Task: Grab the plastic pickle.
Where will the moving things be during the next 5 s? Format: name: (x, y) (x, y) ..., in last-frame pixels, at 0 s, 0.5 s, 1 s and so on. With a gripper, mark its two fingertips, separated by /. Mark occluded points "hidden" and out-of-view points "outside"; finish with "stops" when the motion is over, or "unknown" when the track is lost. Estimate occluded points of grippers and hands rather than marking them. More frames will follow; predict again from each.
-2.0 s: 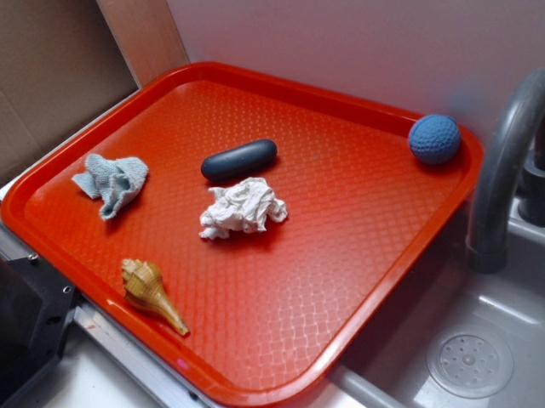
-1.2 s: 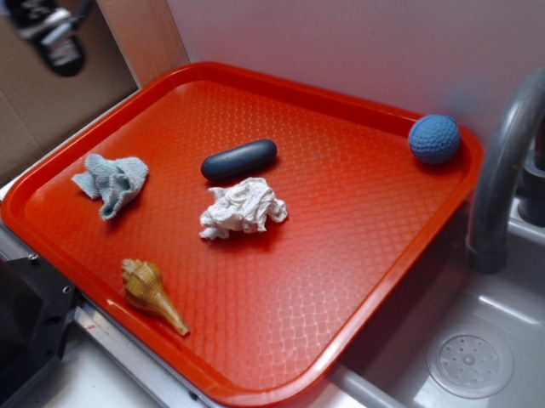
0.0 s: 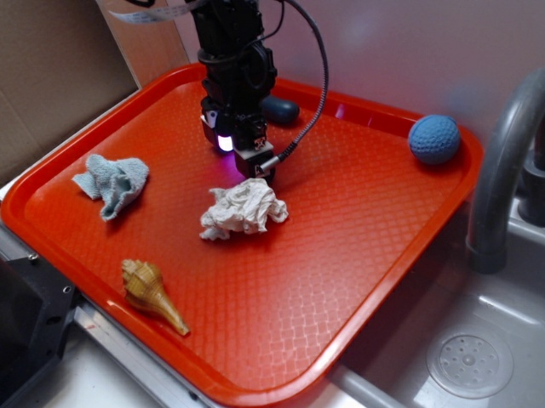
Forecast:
robot's right gripper: (247, 165)/(271, 190) (221, 157)/(231, 166) (164, 92)/(177, 97) (113, 33)/(146, 39) (144, 22)/(161, 50) (198, 46)/(193, 86) (222, 58)/(218, 97) (229, 85)/(246, 114) (227, 81)/(246, 108) (228, 77)/(244, 110) (242, 79)/(248, 121)

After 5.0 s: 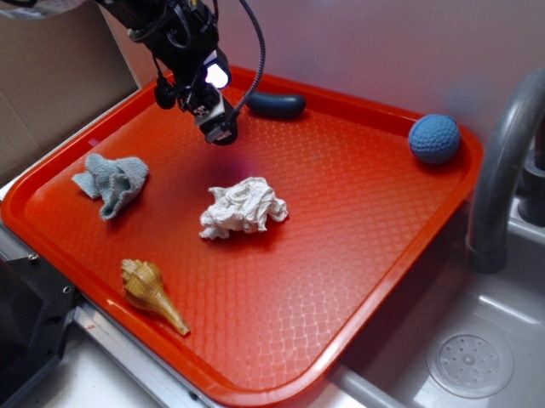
dark green plastic pickle: (274, 105) (274, 104) (274, 103) (279, 103) (282, 105) (283, 106) (284, 106) (282, 105) (279, 107) (273, 115) (225, 132)
robot's right gripper: (242, 79)/(248, 121) (257, 86)/(264, 126) (271, 76)/(280, 114) (276, 79)/(286, 118) (275, 86)/(283, 129) (282, 92)/(285, 138) (267, 96)/(287, 126) (233, 80)/(274, 72) (277, 97)/(324, 92) (296, 107)/(331, 111) (255, 116)/(275, 120)

